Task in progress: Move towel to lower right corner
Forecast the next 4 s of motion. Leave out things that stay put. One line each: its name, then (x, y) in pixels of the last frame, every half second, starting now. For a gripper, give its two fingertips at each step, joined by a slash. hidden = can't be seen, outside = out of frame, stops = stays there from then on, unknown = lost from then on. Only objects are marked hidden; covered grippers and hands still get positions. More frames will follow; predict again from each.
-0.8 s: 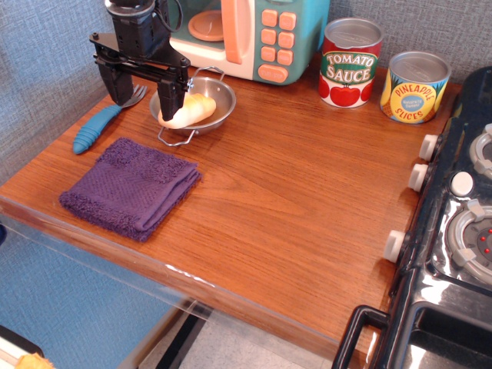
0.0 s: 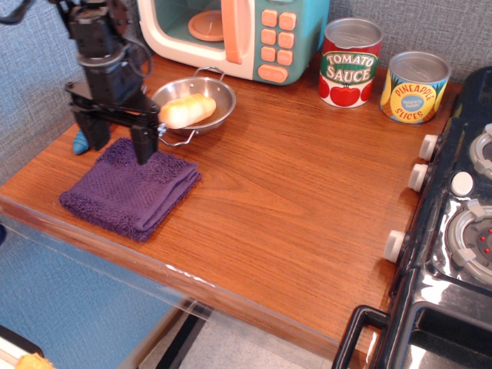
purple folded towel: (131, 188) (131, 189) (131, 189) (164, 209) (241, 264) (284, 279) (300, 266) (304, 261) (304, 261)
black robot gripper: (98, 148)/(143, 163) (94, 158)/(139, 175) (90, 168)/(135, 186) (121, 188)/(168, 206) (189, 244)/(244, 264) (228, 260)/(288, 276) (243, 245)/(304, 258) (250, 181)/(314, 193) (252, 122)/(320, 134)

